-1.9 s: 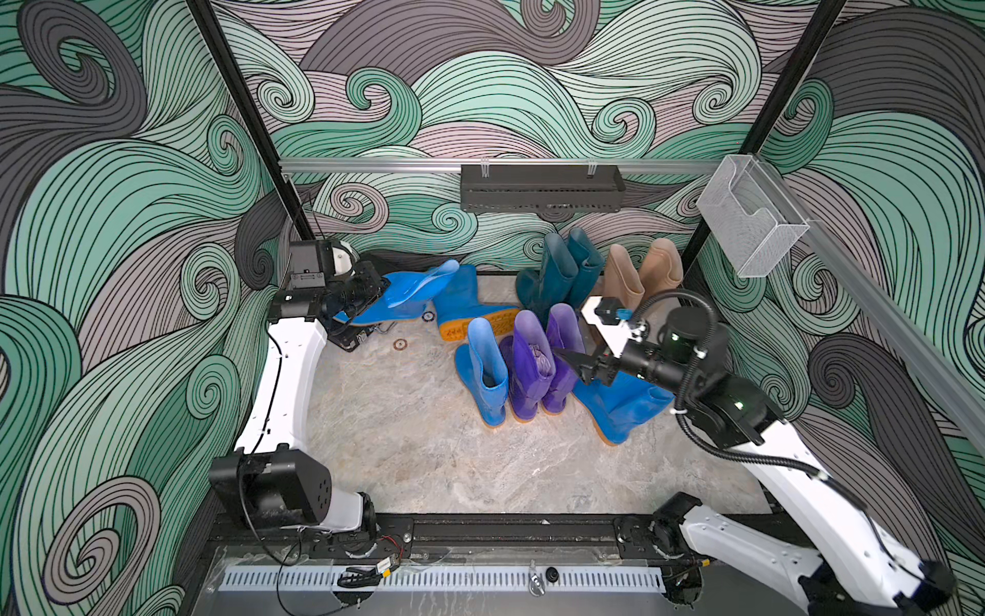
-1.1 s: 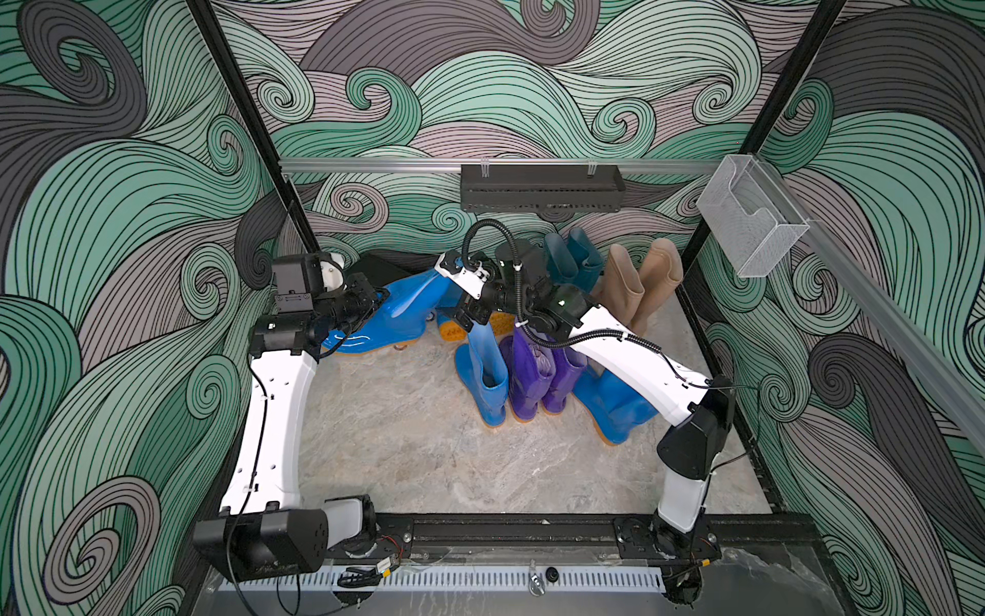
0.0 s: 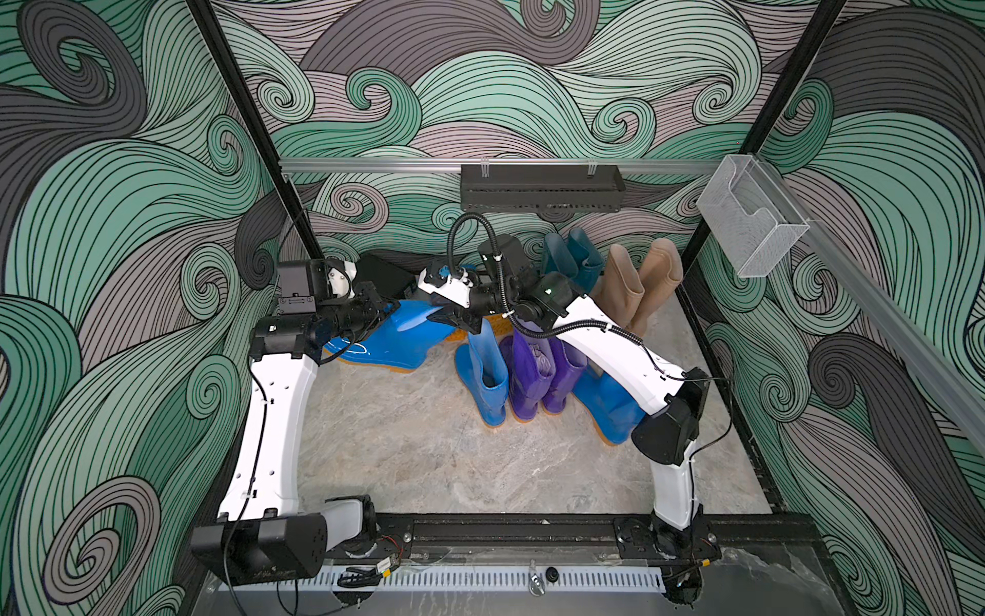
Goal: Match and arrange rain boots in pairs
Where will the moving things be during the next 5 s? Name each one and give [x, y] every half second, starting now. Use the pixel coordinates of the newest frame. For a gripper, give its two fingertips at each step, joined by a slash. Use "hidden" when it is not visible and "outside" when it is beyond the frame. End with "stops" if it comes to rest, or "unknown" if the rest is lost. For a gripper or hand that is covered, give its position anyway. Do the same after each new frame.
light blue rain boot: [394, 339] [405, 354] [424, 383] [428, 389] [451, 387] stops
robot's left gripper: [399, 304]/[399, 304] [390, 319]/[402, 307] [355, 347]/[378, 325] [367, 396]/[387, 373] [396, 402]/[410, 383] [414, 391]/[428, 373] [428, 384]/[443, 368] [409, 339]/[431, 326] [415, 331]/[437, 319] stops
robot's right gripper: [430, 317]/[433, 304] [419, 338]/[420, 336] [423, 358]/[424, 357] [432, 363]/[434, 363] [441, 363]/[448, 362] [433, 339]/[466, 330] [530, 321]/[575, 308] [635, 348]/[688, 349] [623, 369]/[663, 373] [630, 370]/[632, 370] [640, 365]/[641, 365]

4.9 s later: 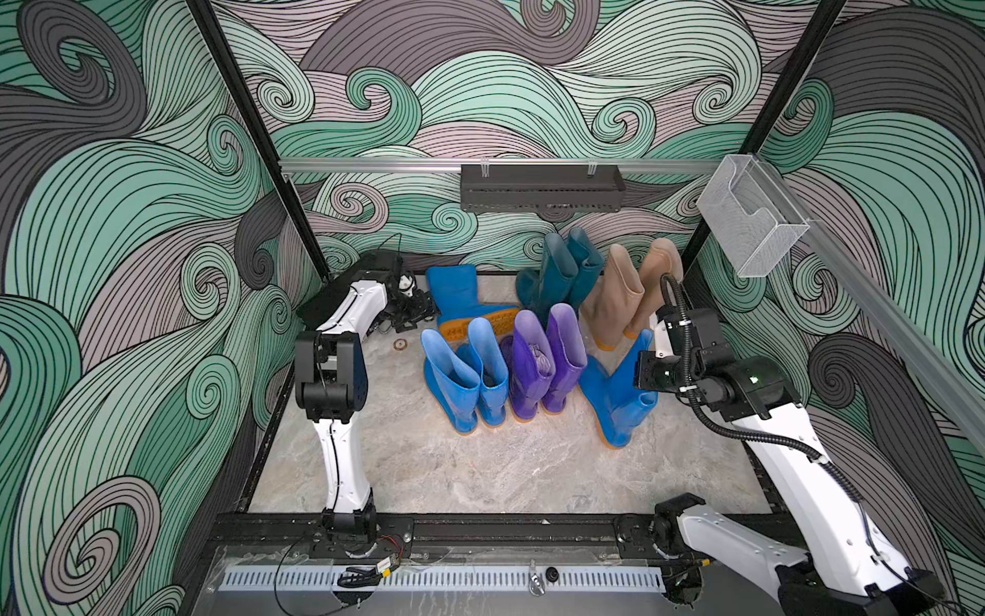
blue boot with orange sole: [466, 305] [466, 305] [467, 305] [471, 301] [472, 294] [467, 273] [452, 274] [445, 276] [440, 282] [438, 289] [437, 292]
robot's left gripper: [419, 326]/[441, 314] [426, 317]/[449, 305] [433, 310]/[453, 298] [450, 295]/[452, 293] [454, 282]/[455, 282] [457, 256]/[458, 256] [447, 262]/[448, 262] [439, 265]/[440, 265] [434, 267]/[435, 267] [437, 273]/[438, 274] [433, 279]/[434, 279]
robot's right gripper: [637, 368]/[639, 369] [645, 359]/[647, 360] [641, 357]/[643, 357] [639, 372]/[642, 372] [634, 353]/[671, 357] [590, 310]/[625, 304] [476, 262]/[511, 258] [444, 234]/[475, 239] [434, 228]/[463, 235] [444, 233]/[454, 235] [431, 234]/[466, 241]

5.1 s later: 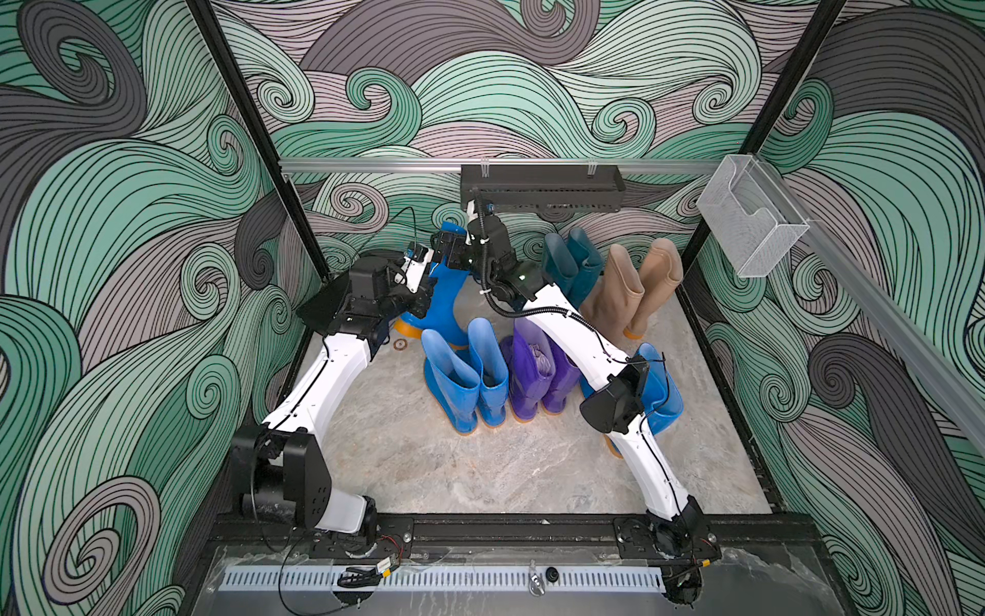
robot's left gripper: [435, 279]/[436, 279] [438, 283]/[439, 284] [418, 276]/[440, 285] [375, 279]/[398, 273] [373, 287]/[395, 277] [381, 290]/[401, 280] [389, 297]/[409, 286] [389, 295]/[410, 284] [398, 287]/[420, 278] [408, 289]/[432, 283] [409, 293]/[434, 287]
robot's right gripper: [433, 237]/[469, 244] [443, 248]/[458, 250] [437, 258]/[438, 258] [416, 264]/[418, 264] [420, 269]/[421, 268] [438, 266]/[439, 265] [435, 278]/[452, 263] [449, 247]/[480, 228] [594, 319]/[641, 309] [630, 391]/[681, 392] [663, 401]/[719, 405]

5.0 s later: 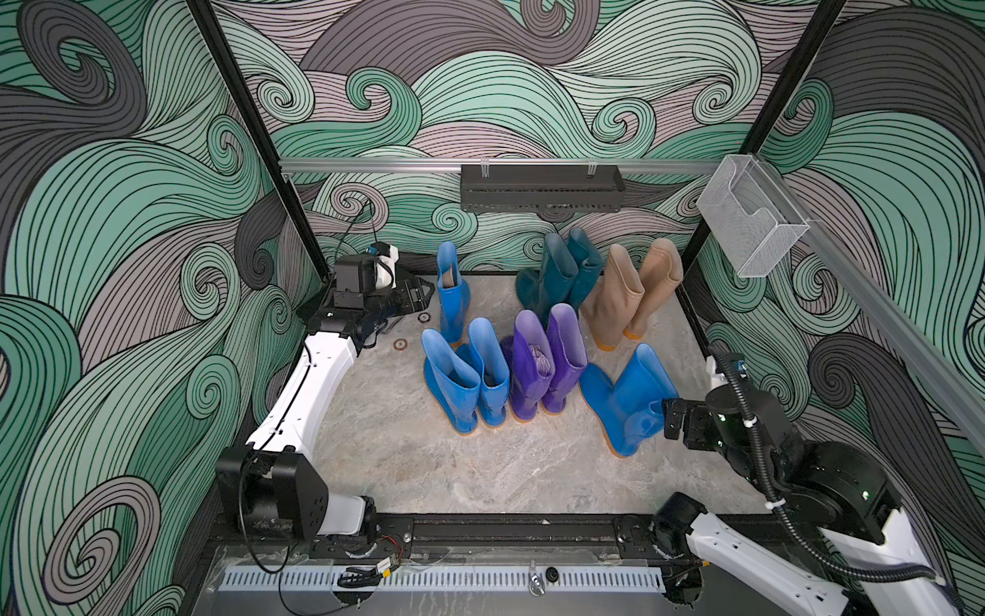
blue boot with orange sole: [631, 403] [631, 403] [631, 402] [628, 401] [630, 374] [632, 295] [565, 245] [512, 218] [507, 218] [502, 225] [501, 251]
robot's right gripper: [663, 401]/[719, 405] [646, 404]/[694, 408] [637, 409]/[686, 413] [628, 414]/[654, 415] [652, 390]/[654, 390] [660, 314]/[663, 314] [585, 236]/[588, 235] [533, 216]/[535, 215] [526, 227]/[528, 226] [522, 235]/[524, 234] [522, 256]/[524, 256]

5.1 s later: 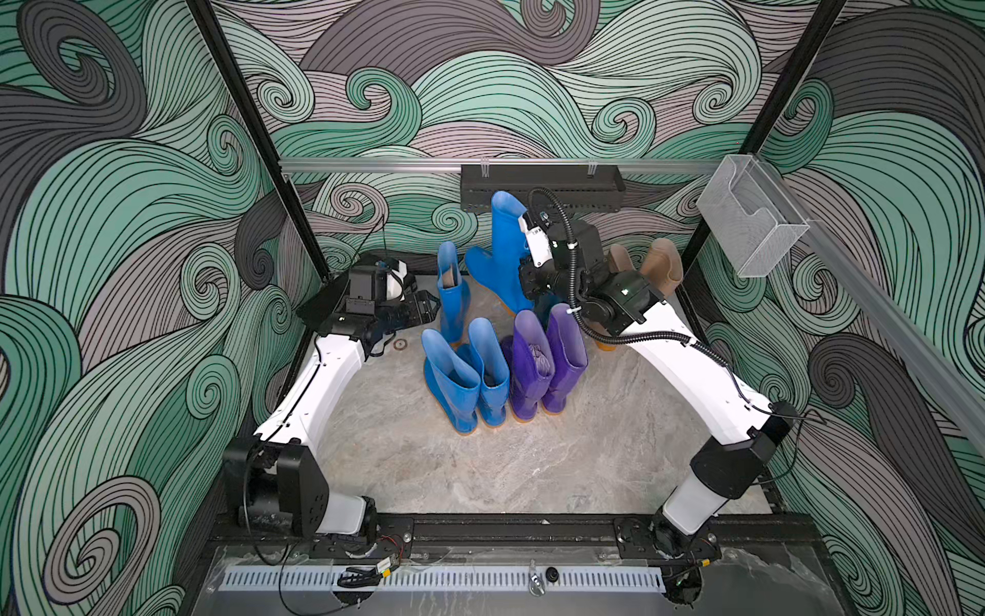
blue boot with orange sole: [502, 257] [501, 253] [491, 258] [489, 260] [493, 274] stops
robot's right gripper: [523, 260]/[525, 259] [514, 249]/[516, 248] [494, 259]/[496, 259] [483, 259]/[489, 259] [474, 253]/[498, 252] [480, 256]/[505, 256] [485, 261]/[486, 261] [471, 268]/[471, 268] [465, 273]/[466, 273] [460, 270]/[474, 267] [466, 262]/[502, 252]

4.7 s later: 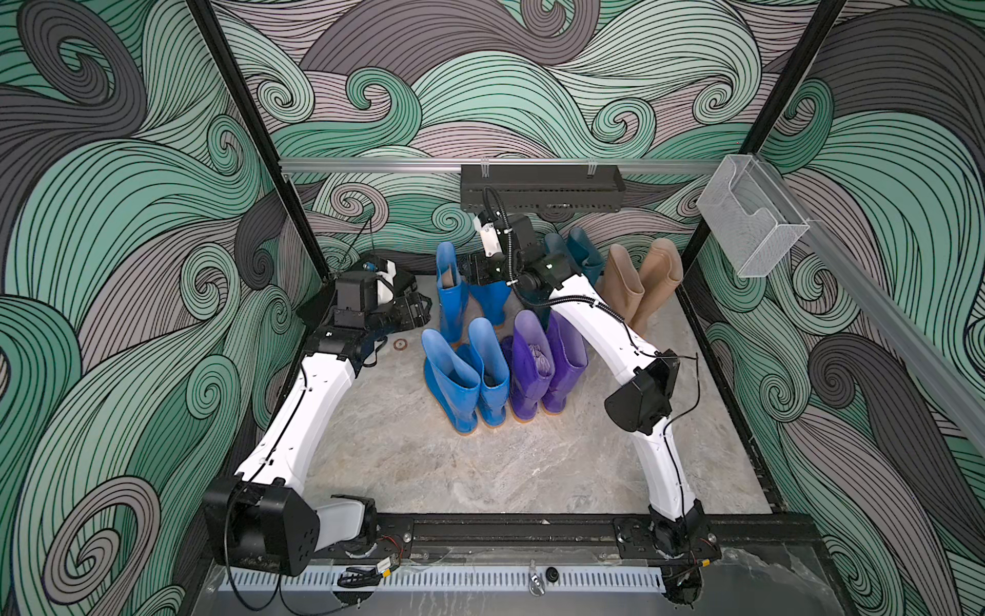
blue boot with orange sole: [489, 279] [491, 279] [486, 277] [481, 277] [481, 282] [484, 287] [498, 293] [514, 303] stops
robot's left gripper: [403, 308]/[431, 302] [404, 308]/[431, 302] [404, 309]/[431, 303] [404, 310]/[431, 304] [404, 313]/[431, 306] [402, 313]/[430, 307] [378, 314]/[409, 309] [357, 374]/[389, 370] [363, 330]/[396, 326] [383, 320]/[414, 319] [385, 324]/[415, 323]
robot's right gripper: [461, 265]/[482, 261] [475, 257]/[513, 248] [488, 282]/[499, 280] [480, 277]/[481, 277] [476, 293]/[477, 292] [468, 287]/[489, 284] [487, 266]/[526, 253] [617, 354]/[661, 349] [626, 299]/[665, 301] [554, 287]/[588, 294] [534, 286]/[566, 294]

